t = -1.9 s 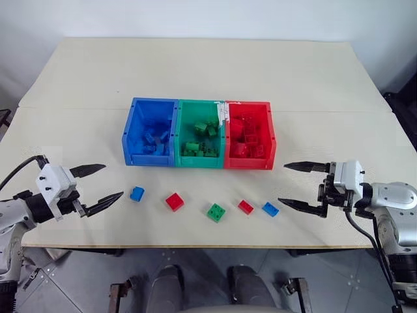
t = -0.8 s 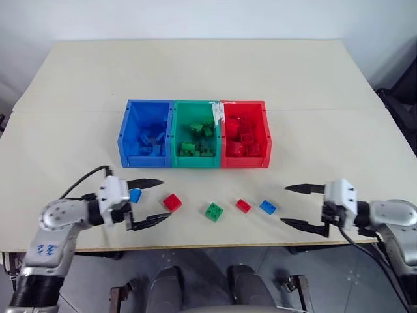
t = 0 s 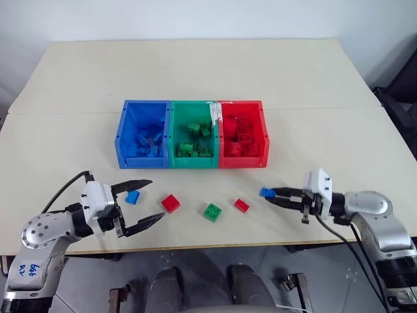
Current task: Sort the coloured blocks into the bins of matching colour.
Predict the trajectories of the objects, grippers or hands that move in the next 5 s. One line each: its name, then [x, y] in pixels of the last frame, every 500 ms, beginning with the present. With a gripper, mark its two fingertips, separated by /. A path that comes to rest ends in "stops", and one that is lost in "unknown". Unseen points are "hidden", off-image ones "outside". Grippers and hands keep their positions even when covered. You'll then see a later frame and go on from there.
blue rectangular block: [267, 193] [182, 133] [148, 137] [129, 139] [133, 139] [138, 139] [141, 138] [139, 139] [133, 141] stops
small red block: [242, 205] [238, 205] [234, 205] [232, 204] [234, 203] [236, 204] [240, 205] [238, 147] [233, 122] stops
green square block: [212, 212] [208, 213] [205, 213] [203, 212] [205, 211] [207, 211] [211, 213] [209, 213] stops
red square block: [171, 203] [166, 205] [162, 206] [160, 206] [162, 204] [165, 204] [169, 204] [167, 205] [163, 207] stops
blue rounded block: [132, 197] [127, 199] [122, 201] [120, 203] hidden hidden [130, 198] [128, 199] [124, 201] stops
left gripper: [153, 181]/[166, 213] [79, 171]/[111, 186] [87, 174]/[116, 190] [108, 174]/[132, 194] [161, 175]/[171, 205] [174, 183]/[179, 218] [155, 197]/[164, 231] [152, 175]/[169, 204] [149, 159]/[169, 186] [143, 179]/[156, 209] [143, 188]/[153, 221]
right gripper: [268, 190]/[265, 198] [185, 129]/[180, 142] [157, 123]/[150, 148] [174, 129]/[168, 164] [264, 163]/[255, 194] [278, 181]/[271, 209] [233, 193]/[231, 215] [239, 139]/[231, 150] [245, 113]/[229, 131] [277, 158]/[270, 187] [239, 176]/[238, 210]

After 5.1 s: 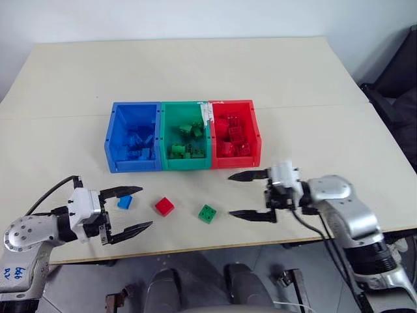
blue rectangular block: [134, 141] [133, 141] [132, 141] [132, 141] [127, 142] [127, 142] [131, 141] [137, 140] [142, 139] [145, 138] hidden
small red block: [233, 121] [232, 120] [231, 119] hidden [225, 117] [226, 118] [230, 119] [235, 120] [240, 120] stops
green square block: [207, 214] [207, 214] [203, 198] [194, 113] [185, 132] [184, 137] [188, 137] [193, 136] [198, 135] [200, 135] hidden
red square block: [164, 207] [164, 207] [162, 208] [162, 208] [159, 209] [159, 209] [162, 207] [165, 205] [187, 179] [223, 143] [236, 136]
blue rounded block: [124, 202] [124, 202] [123, 203] [122, 203] [119, 205] [119, 205] [121, 204] hidden hidden [132, 197] hidden
left gripper: [143, 188]/[153, 222] [137, 205]/[147, 239] [138, 194]/[150, 228] [117, 170]/[141, 192] [113, 171]/[135, 196] [107, 184]/[125, 210] [134, 194]/[151, 218] [155, 200]/[169, 218] [181, 176]/[190, 188] [214, 133]/[223, 152] [220, 112]/[233, 139]
right gripper: [227, 178]/[228, 213] [206, 196]/[204, 226] [207, 191]/[203, 207] [199, 112]/[190, 125] [231, 141]/[227, 172] [262, 170]/[262, 206] [261, 176]/[263, 214] [251, 179]/[255, 218] [264, 170]/[260, 206] [288, 152]/[271, 182] [296, 149]/[274, 178]

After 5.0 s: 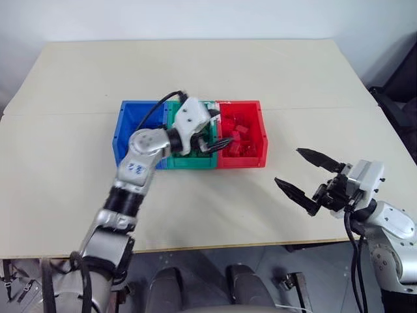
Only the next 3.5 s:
blue rounded block: hidden [130, 198] [129, 199] [126, 201] [129, 197] [139, 167] [143, 141] [143, 147]
left gripper: [220, 112]/[233, 139] [137, 155]/[156, 182] [74, 201]/[102, 220] [111, 196]/[135, 208] [126, 194]/[138, 198] [137, 158]/[149, 166] [124, 141]/[140, 155] [99, 171]/[118, 192]
right gripper: [296, 149]/[274, 178] [255, 162]/[250, 198] [238, 177]/[244, 217] [243, 178]/[246, 217] [243, 178]/[245, 216] [244, 175]/[244, 213] [251, 172]/[248, 209] [260, 169]/[255, 205]

